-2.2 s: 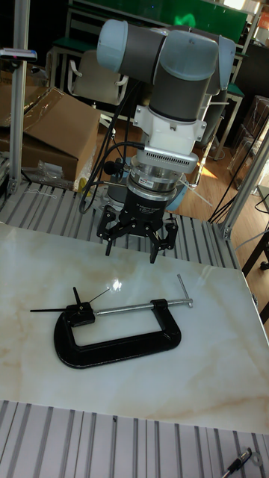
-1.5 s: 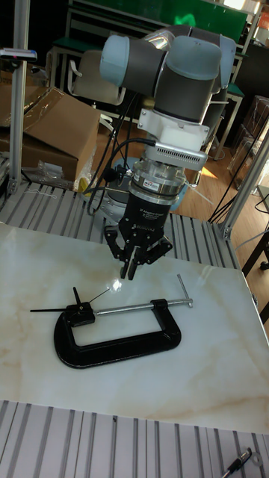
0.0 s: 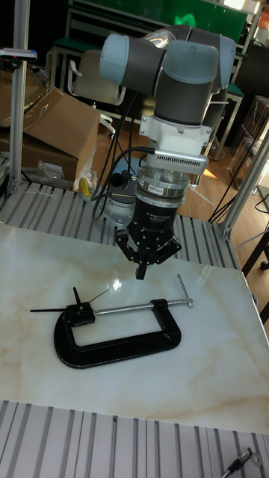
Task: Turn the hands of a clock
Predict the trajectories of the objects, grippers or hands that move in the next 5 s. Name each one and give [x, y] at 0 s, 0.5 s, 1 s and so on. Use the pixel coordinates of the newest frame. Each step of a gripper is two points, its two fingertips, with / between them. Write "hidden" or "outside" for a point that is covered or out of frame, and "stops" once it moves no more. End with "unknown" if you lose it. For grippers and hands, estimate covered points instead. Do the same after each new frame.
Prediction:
black two-finger gripper: [138, 278]/[142, 279] [136, 276]/[140, 277] [133, 274]/[137, 275] [132, 275]/[136, 275] [127, 275]/[130, 276] [119, 279]/[122, 279] [100, 295]/[104, 296] [84, 301]/[94, 302] [69, 307]/[84, 308] [53, 313]/[75, 314] [50, 306]/[62, 306]

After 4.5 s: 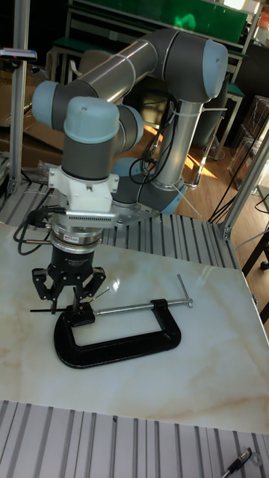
long black clock hand: [56, 310] [56, 310] [56, 310] [56, 310] [56, 310] [56, 310] [57, 311] [57, 315] [58, 318] stops
black two-finger gripper: [53, 313]/[75, 314] [50, 306]/[62, 306] [46, 299]/[50, 299] [43, 296]/[46, 297] [41, 297]/[45, 297] [39, 301]/[42, 301] [39, 308]/[42, 308] [42, 315]/[46, 316] [49, 322]/[53, 323] [53, 323]/[57, 324] [49, 319]/[53, 319]

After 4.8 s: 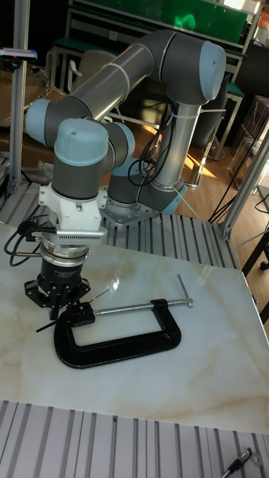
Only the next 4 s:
long black clock hand: [59, 320] [59, 320] [59, 320] [63, 322] [72, 326] [79, 329] stops
black two-finger gripper: [51, 319]/[55, 320] [46, 319]/[50, 319] [43, 320]/[47, 320] [48, 325]/[52, 326] [61, 331]/[64, 332] [72, 336]/[76, 337] [74, 329]/[78, 330] [74, 315]/[77, 316] [73, 307]/[77, 307]

